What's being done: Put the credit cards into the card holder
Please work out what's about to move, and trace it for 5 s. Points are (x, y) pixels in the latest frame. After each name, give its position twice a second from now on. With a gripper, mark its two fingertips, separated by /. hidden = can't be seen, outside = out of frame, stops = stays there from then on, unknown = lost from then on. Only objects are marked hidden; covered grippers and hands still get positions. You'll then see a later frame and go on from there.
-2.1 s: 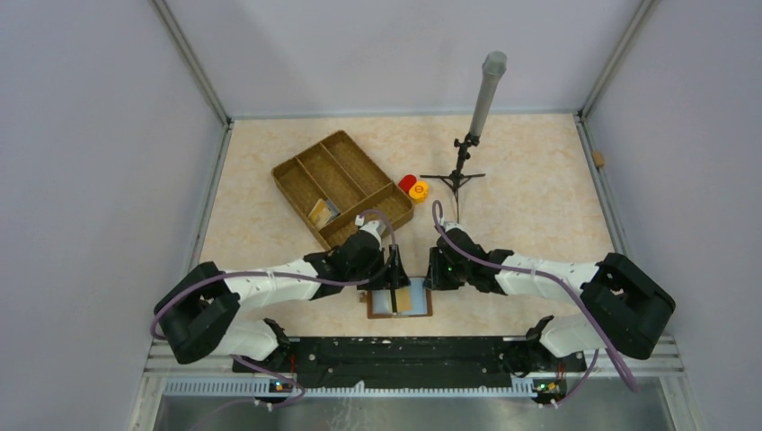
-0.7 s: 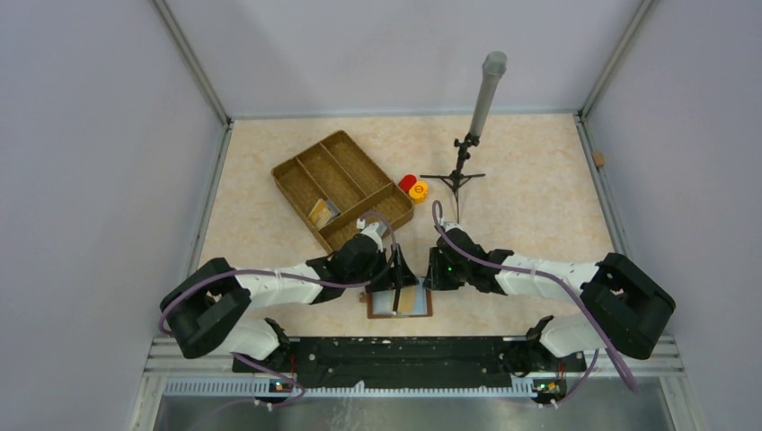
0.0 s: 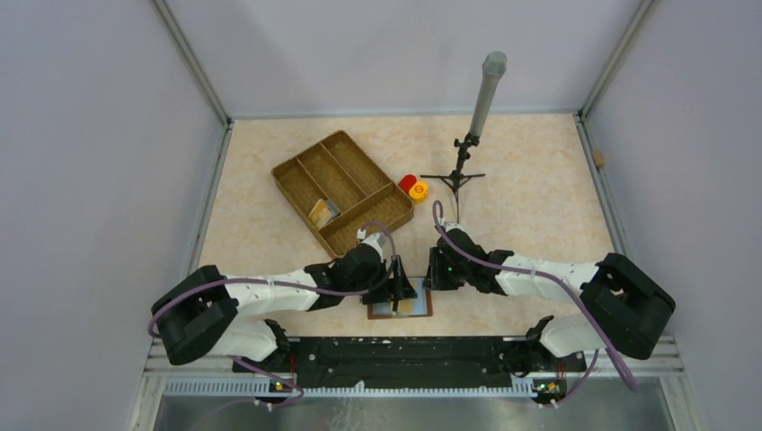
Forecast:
brown leather card holder: (399, 298) (400, 299) (401, 298) (401, 298) (401, 298) (403, 297) (413, 294) (426, 293) (423, 290) stops
gold credit card with black stripe: (402, 300) (407, 299) (413, 297) (413, 296) (413, 296) (415, 296) (423, 294) (430, 292) hidden hidden hidden
robot's left gripper: (392, 298)/(415, 294) (399, 298)/(423, 295) (405, 302)/(430, 299) (384, 279)/(414, 279) (351, 290)/(379, 289) (363, 296)/(365, 296) (379, 280)/(379, 280) (430, 275)/(430, 275) (446, 282)/(446, 282) (434, 283)/(452, 287) (400, 258)/(418, 260)
robot's right gripper: (424, 284)/(429, 284) (423, 284)/(429, 284) (424, 283)/(429, 283) (429, 281)/(437, 281) (428, 281)/(441, 280) (428, 279)/(441, 278) (434, 289)/(446, 289) (436, 287)/(451, 288) (457, 274)/(477, 279) (452, 278)/(470, 283) (437, 278)/(456, 283)

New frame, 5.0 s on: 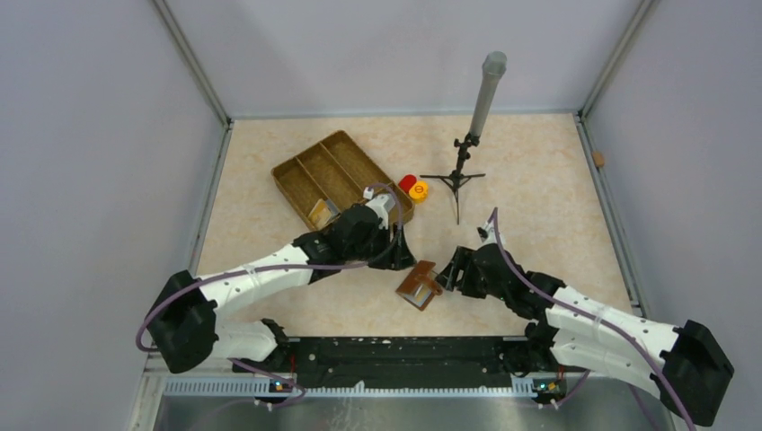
brown leather card holder: (419, 286) (420, 286) (423, 287) (423, 287) (428, 289) (431, 285) (429, 278) (429, 275) (425, 273) (416, 256) (403, 234)
robot's left gripper: (398, 260)/(415, 262) (398, 281)/(409, 282) (403, 287)/(414, 290) (398, 281)/(418, 285) (401, 282)/(416, 279) (414, 288)/(425, 284) (420, 287)/(426, 284) (424, 285)/(424, 285) (417, 283)/(417, 283) (392, 267)/(406, 267) (365, 235)/(378, 214)
robot's right gripper: (436, 278)/(454, 282) (427, 278)/(444, 284) (428, 282)/(439, 286) (433, 281)/(433, 281) (443, 285)/(443, 285) (439, 274)/(439, 274) (436, 272)/(436, 272) (434, 269)/(446, 271) (423, 270)/(438, 267) (427, 256)/(427, 256) (413, 231)/(413, 230)

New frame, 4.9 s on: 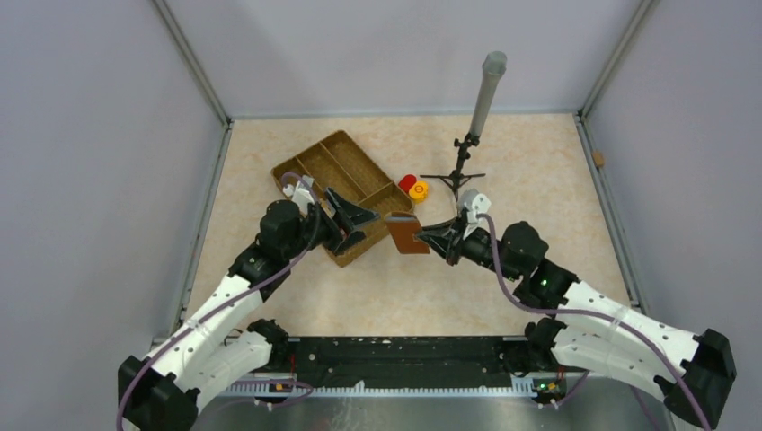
brown leather card holder: (407, 233) (383, 239) (374, 269) (368, 290) (366, 290) (366, 291) (366, 292) (372, 262) (385, 248) hidden hidden
robot's left gripper: (365, 233)/(378, 214) (373, 247)/(381, 222) (376, 232)/(376, 232) (368, 234)/(371, 229) (338, 281)/(354, 271) (344, 294)/(355, 286) (350, 294)/(351, 293) (333, 270)/(350, 258) (362, 246)/(382, 231) (372, 242)/(379, 237) (384, 259)/(384, 258)
robot's right gripper: (418, 230)/(418, 229) (393, 238)/(393, 238) (386, 250)/(392, 237) (406, 266)/(421, 249) (392, 283)/(404, 278) (377, 294)/(385, 294) (375, 293)/(380, 294) (383, 273)/(384, 273) (392, 253)/(392, 252) (385, 257)/(385, 257) (391, 268)/(414, 253)

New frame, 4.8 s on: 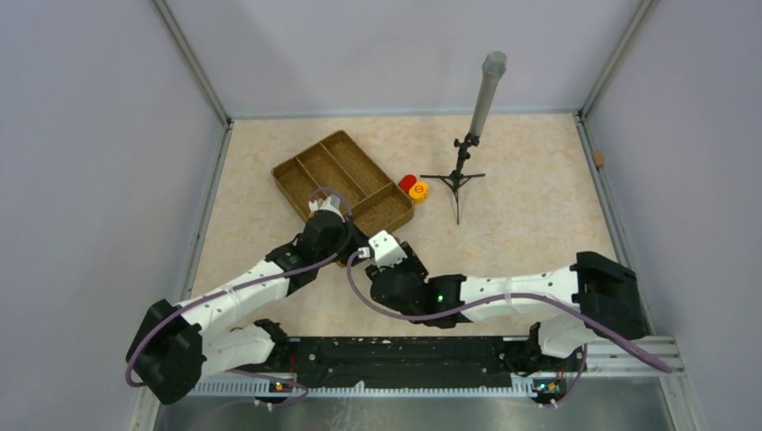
brown leather card holder: hidden (400, 282) (391, 290) (388, 292) (387, 293) (388, 293) (392, 294) stops
robot's left gripper: (381, 247)/(381, 247) (388, 275)/(389, 275) (369, 290)/(379, 285) (359, 291)/(375, 283) (362, 293)/(378, 285) (363, 293)/(380, 285) (373, 288)/(385, 285) (379, 287)/(387, 285) stops
robot's right gripper: (385, 269)/(402, 256) (420, 258)/(442, 250) (404, 283)/(417, 278) (395, 276)/(407, 271) (396, 275)/(403, 272) (399, 274)/(399, 274) (396, 283)/(396, 283) (399, 286)/(402, 284) (397, 284)/(403, 280) (402, 284)/(406, 281) (403, 284)/(406, 283)

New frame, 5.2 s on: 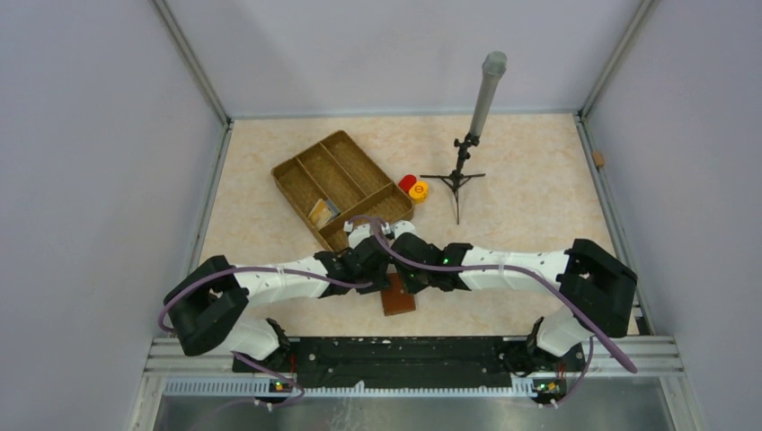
robot's left gripper: (379, 287)/(388, 285) (379, 287)/(388, 285) (379, 287)/(388, 285) (379, 287)/(388, 285) (380, 287)/(388, 285) (380, 287)/(388, 285) (380, 287)/(388, 285) (380, 286)/(389, 284) (370, 266)/(397, 266) (317, 233)/(349, 225) (345, 282)/(368, 276)
robot's right gripper: (404, 284)/(404, 284) (401, 289)/(401, 289) (399, 290)/(399, 290) (399, 290)/(399, 290) (400, 292)/(400, 292) (399, 293)/(399, 293) (399, 293)/(399, 293) (400, 291)/(400, 291) (399, 275)/(406, 272) (429, 248)/(444, 245) (417, 276)/(430, 270)

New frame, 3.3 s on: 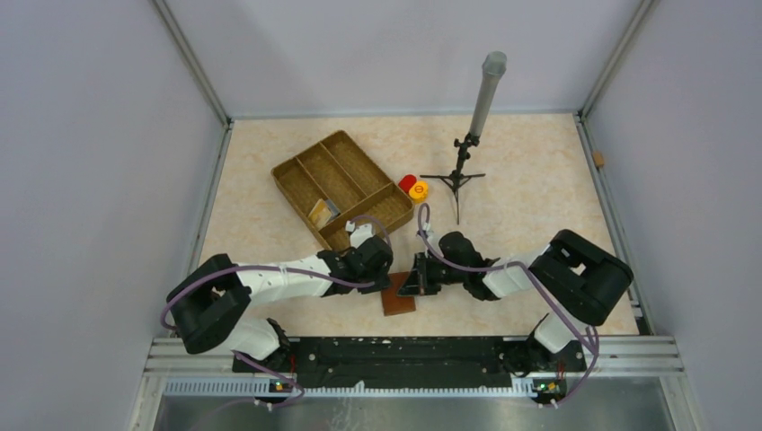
robot's left gripper: (380, 287)/(387, 285) (367, 285)/(389, 284) (338, 238)/(369, 231) (329, 259)/(355, 252) (364, 286)/(384, 281) (370, 284)/(387, 278) (372, 284)/(389, 278) (374, 284)/(391, 277) (385, 282)/(400, 276) (388, 280)/(401, 276) (377, 293)/(393, 289)
robot's right gripper: (399, 292)/(399, 292) (403, 287)/(406, 286) (413, 256)/(425, 252) (424, 262)/(437, 258) (406, 280)/(417, 274) (405, 283)/(413, 279) (404, 285)/(411, 280) (409, 282)/(410, 281) (410, 283)/(410, 283) (410, 291)/(410, 291) (409, 292)/(409, 292)

